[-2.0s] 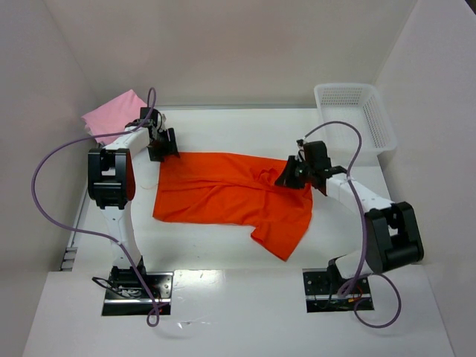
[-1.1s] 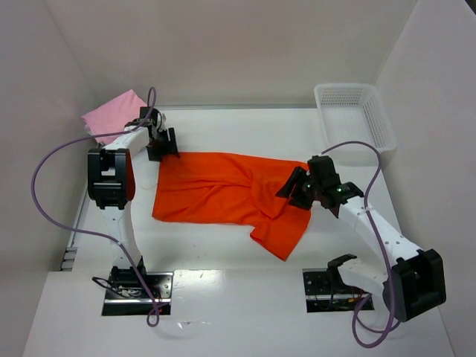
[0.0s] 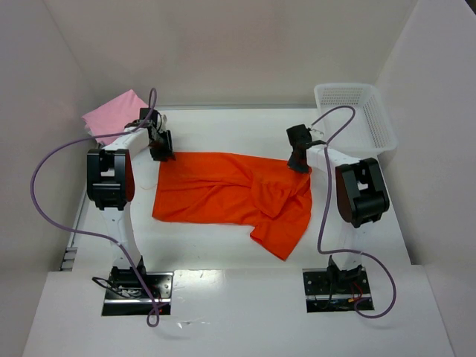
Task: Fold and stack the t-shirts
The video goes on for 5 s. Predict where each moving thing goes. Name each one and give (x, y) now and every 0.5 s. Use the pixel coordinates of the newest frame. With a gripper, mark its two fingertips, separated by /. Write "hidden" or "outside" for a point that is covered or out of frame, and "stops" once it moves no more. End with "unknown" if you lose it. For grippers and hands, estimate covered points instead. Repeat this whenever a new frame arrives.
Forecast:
orange t-shirt: (237, 195) (236, 190) (236, 173) (234, 167) stops
robot's left gripper: (168, 161)/(175, 159) (171, 157)/(171, 157) (171, 142)/(171, 142) (160, 133)/(177, 130) (153, 150)/(174, 145) (156, 175)/(177, 169) (154, 176)/(174, 171) (152, 176)/(173, 171) (152, 177)/(173, 172) (155, 182)/(174, 176) (152, 185)/(170, 180)
robot's right gripper: (297, 170)/(297, 170) (293, 163)/(294, 163) (292, 145)/(292, 145) (290, 136)/(303, 139) (292, 151)/(312, 160) (279, 198)/(297, 206) (278, 207)/(293, 214) (283, 211)/(288, 214) (284, 211)/(284, 211) (287, 212)/(287, 212) (289, 215)/(289, 215)

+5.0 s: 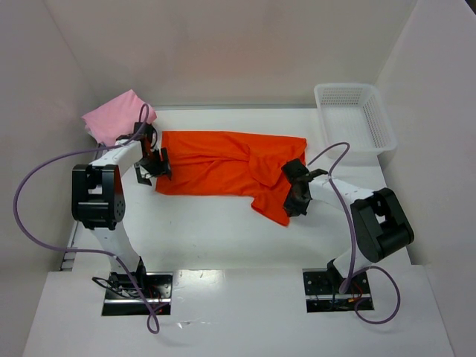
orange t-shirt: (236, 169) (236, 169) (236, 169) (233, 160) (231, 155) (228, 150) (227, 147) stops
robot's left gripper: (152, 184)/(170, 179) (161, 187)/(166, 185) (161, 185)/(161, 185) (160, 153)/(160, 153) (160, 140)/(160, 140) (157, 137)/(157, 137) (152, 133)/(157, 131) (156, 130)/(172, 125) (191, 140)/(210, 140) (197, 150)/(215, 151) (191, 151)/(209, 151)
robot's right gripper: (289, 215)/(289, 215) (290, 215)/(290, 215) (297, 206)/(297, 206) (296, 172)/(296, 172) (298, 149)/(298, 149) (292, 144)/(292, 144) (290, 139)/(292, 140) (282, 126)/(297, 132) (258, 141)/(273, 146) (262, 144)/(272, 147) (260, 134)/(268, 137)

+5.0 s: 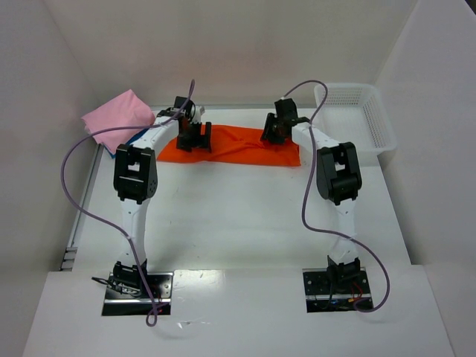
robot's left gripper: (192, 151)/(211, 151) (191, 152)/(209, 152) (191, 152)/(209, 152) (190, 153)/(209, 152) (190, 153)/(209, 152) (190, 153)/(209, 152) (190, 153)/(209, 151) (190, 153)/(209, 151) (186, 151)/(205, 150) (169, 135)/(188, 144) (168, 134)/(185, 147)
robot's right gripper: (261, 139)/(269, 141) (257, 113)/(269, 117) (265, 138)/(279, 141) (265, 141)/(277, 143) (262, 141)/(275, 142) (258, 142)/(268, 142) (263, 142)/(264, 142) (256, 131)/(267, 130) (262, 132)/(282, 132) (265, 143)/(287, 145) (266, 145)/(289, 148)

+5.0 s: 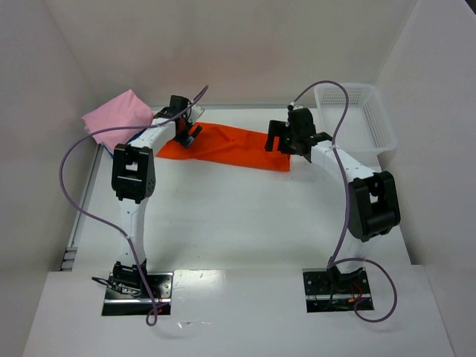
orange t-shirt: (223, 146) (228, 153) (232, 169) (233, 178) (233, 178) (233, 178) (234, 178) (239, 180) (250, 186) stops
robot's left gripper: (168, 132)/(185, 145) (175, 140)/(189, 155) (202, 175)/(214, 190) (209, 171)/(225, 184) (196, 176)/(217, 183) (194, 182)/(215, 189) (197, 191)/(217, 198) (215, 200)/(231, 207) (232, 221)/(242, 225) (220, 193)/(233, 204) (206, 184)/(220, 201)
robot's right gripper: (266, 147)/(288, 149) (268, 145)/(290, 148) (270, 143)/(293, 146) (271, 150)/(294, 154) (275, 157)/(297, 163) (276, 143)/(297, 151) (277, 146)/(297, 154) (270, 132)/(289, 139) (261, 129)/(280, 135) (267, 103)/(289, 108) (265, 138)/(286, 142)

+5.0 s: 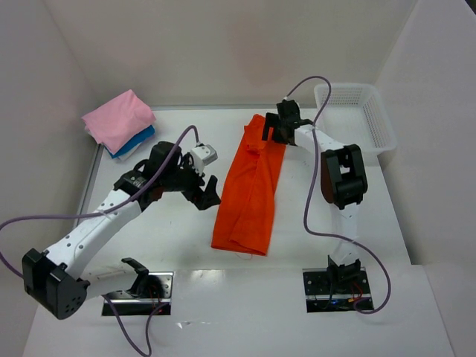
robot's left gripper: (206, 184)/(220, 201) (204, 184)/(218, 201) (203, 184)/(217, 201) (202, 185)/(218, 200) (210, 189)/(227, 198) (210, 211)/(228, 214) (203, 230)/(222, 228) (203, 242)/(223, 239) (208, 249)/(228, 245) (209, 255)/(228, 251) (213, 256)/(230, 250)
robot's right gripper: (265, 138)/(286, 142) (260, 129)/(280, 133) (250, 128)/(270, 130) (234, 130)/(253, 131) (267, 115)/(290, 117) (267, 176)/(289, 181) (255, 233)/(276, 241) (262, 248)/(284, 256) (262, 249)/(283, 257) (261, 247)/(279, 255) (262, 247)/(278, 255)

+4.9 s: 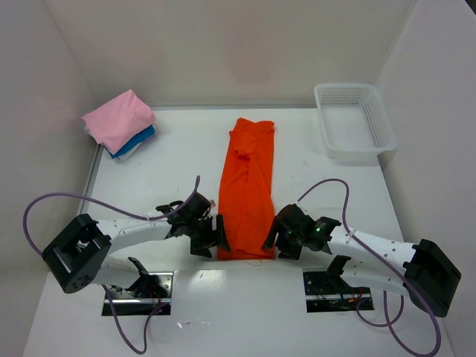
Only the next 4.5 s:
orange t-shirt: (248, 192) (248, 192) (248, 192) (248, 192) (249, 176) (249, 169) (249, 163) stops
robot's left gripper: (212, 256)/(230, 250) (215, 255)/(228, 251) (216, 254)/(225, 251) (223, 252)/(223, 252) (230, 221)/(230, 221) (223, 193)/(223, 193) (223, 168)/(223, 168) (224, 169)/(230, 167) (216, 153)/(234, 150) (231, 183)/(244, 184)
robot's right gripper: (262, 247)/(279, 255) (265, 249)/(275, 255) (265, 249)/(271, 253) (268, 250)/(268, 250) (269, 216)/(269, 216) (271, 188)/(271, 188) (267, 165)/(268, 165) (273, 161)/(279, 164) (271, 145)/(276, 147) (254, 171)/(256, 172)

